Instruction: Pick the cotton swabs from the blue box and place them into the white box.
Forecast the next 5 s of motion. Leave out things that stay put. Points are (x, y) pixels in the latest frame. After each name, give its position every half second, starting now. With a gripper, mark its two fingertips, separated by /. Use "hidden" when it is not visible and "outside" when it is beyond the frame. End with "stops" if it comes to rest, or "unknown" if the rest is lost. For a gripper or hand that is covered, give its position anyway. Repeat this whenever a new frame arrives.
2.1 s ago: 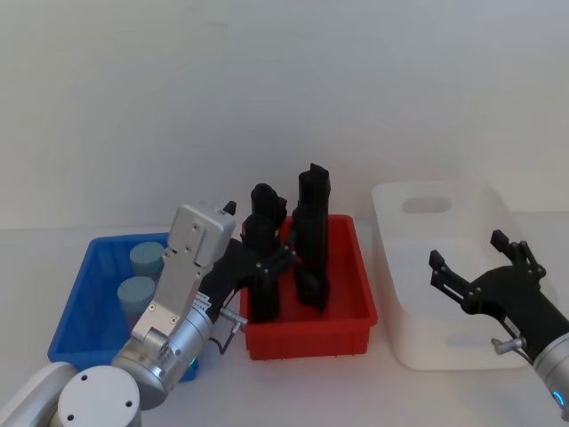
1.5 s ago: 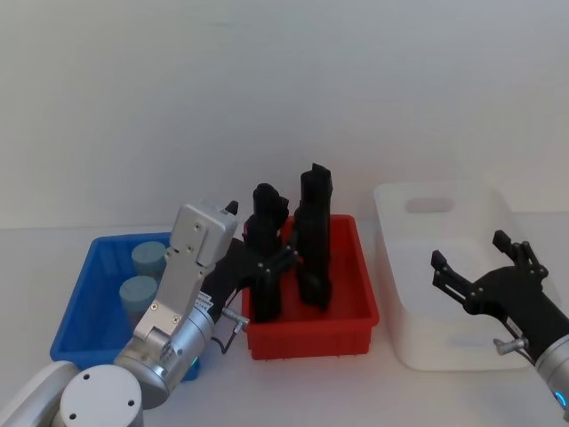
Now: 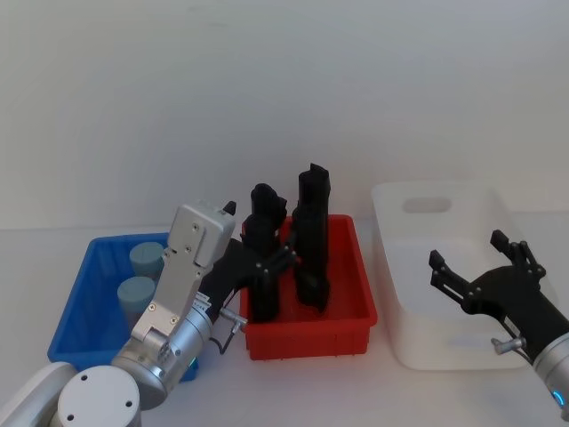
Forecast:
robot's right gripper: (435, 257)/(495, 238) (414, 255)/(472, 231) (370, 256)/(421, 226) (334, 246)/(379, 217) (313, 240)/(355, 211) (301, 247)/(341, 220) (290, 246)/(329, 220) (283, 243)/(323, 219) (284, 241)/(323, 218) (291, 236)/(315, 222) (294, 232)/(313, 221)

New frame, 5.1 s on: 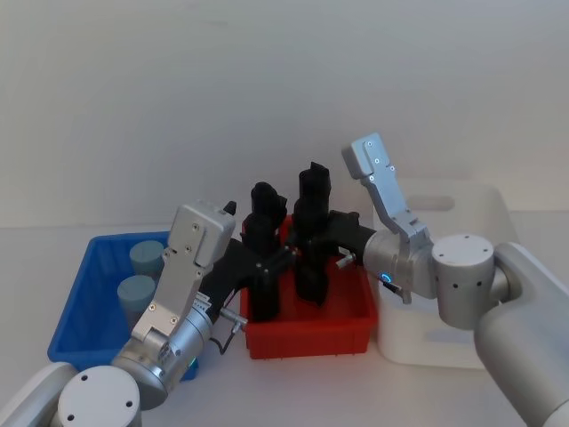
black garbage bag roll: (310, 251) (312, 198) (356, 136) (397, 176) (439, 215) (481, 254) stops
robot's left gripper: (233, 210)/(290, 239) (233, 210)/(289, 239) (233, 210)/(289, 239) (233, 210)/(289, 239) (233, 210)/(289, 239) (209, 213)/(265, 241) (139, 236)/(196, 259) (127, 266)/(182, 287) (125, 277)/(177, 296) (121, 279)/(172, 298) (135, 291)/(185, 310)
robot's right gripper: (294, 229)/(313, 218) (301, 178)/(320, 169) (342, 113)/(364, 105) (391, 116)/(415, 108) (424, 168)/(455, 159) (427, 194)/(479, 180) (431, 201)/(483, 187) stops

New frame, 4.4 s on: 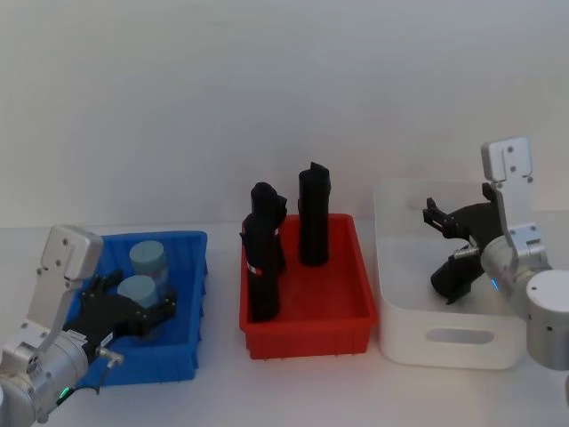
robot's left gripper: (120, 278)/(172, 298) (134, 288)/(184, 308) (130, 294)/(179, 311) (121, 284)/(171, 302) (115, 288)/(164, 305) (109, 290)/(157, 305) (113, 293)/(160, 307) (114, 289)/(161, 304) (119, 287)/(161, 301) (125, 288)/(156, 298) (126, 286)/(156, 296)

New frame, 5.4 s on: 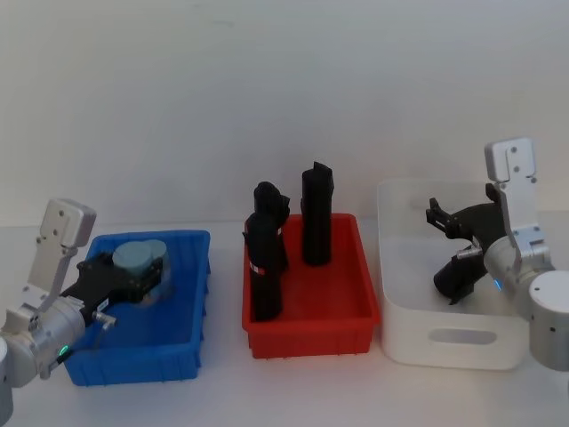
cotton swab jar with blue lid: (138, 274) (139, 211) (159, 152) (181, 123) (212, 124) (248, 134) (278, 142) (292, 150) (295, 156) (297, 159) (298, 161)
robot's left gripper: (122, 258)/(154, 269) (125, 192)/(158, 206) (145, 121)/(179, 140) (167, 95)/(200, 116) (197, 99)/(226, 120) (241, 110)/(267, 131) (269, 117)/(293, 137) (282, 125)/(306, 146) (286, 132)/(310, 153) (289, 134)/(313, 155) (291, 137)/(315, 158)
robot's right gripper: (432, 204)/(485, 190) (431, 202)/(484, 188) (409, 192)/(461, 174) (384, 187)/(434, 165) (357, 198)/(405, 171) (330, 210)/(374, 178) (317, 213)/(360, 174) (303, 213)/(344, 167) (303, 207)/(345, 161) (295, 209)/(337, 164) (287, 203)/(329, 160)

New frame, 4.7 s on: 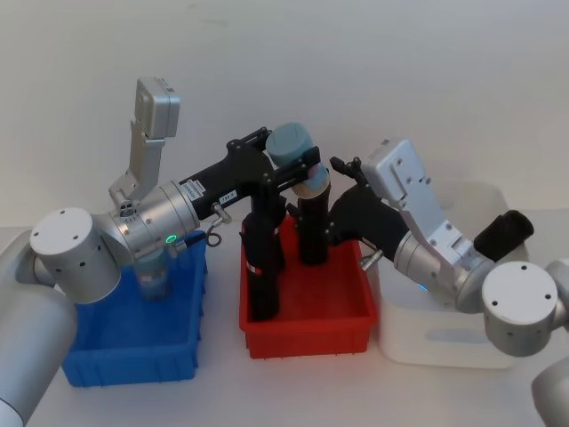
cotton swab jar with blue lid: (298, 160) (298, 162) (298, 163) (298, 163) (302, 163) (321, 165) (369, 167) (416, 170) (450, 172) (428, 190) (404, 265)
robot's left gripper: (290, 135)/(314, 156) (292, 138)/(315, 159) (292, 138)/(316, 160) (292, 138)/(316, 160) (289, 136)/(320, 164) stops
robot's right gripper: (293, 208)/(335, 164) (284, 200)/(326, 158) (282, 190)/(316, 157) (284, 185)/(312, 159) (282, 186)/(310, 159) (302, 186)/(331, 161) (357, 179)/(389, 160) (416, 178)/(452, 169) (427, 184)/(462, 180) (406, 172)/(447, 168) (395, 169)/(447, 163)

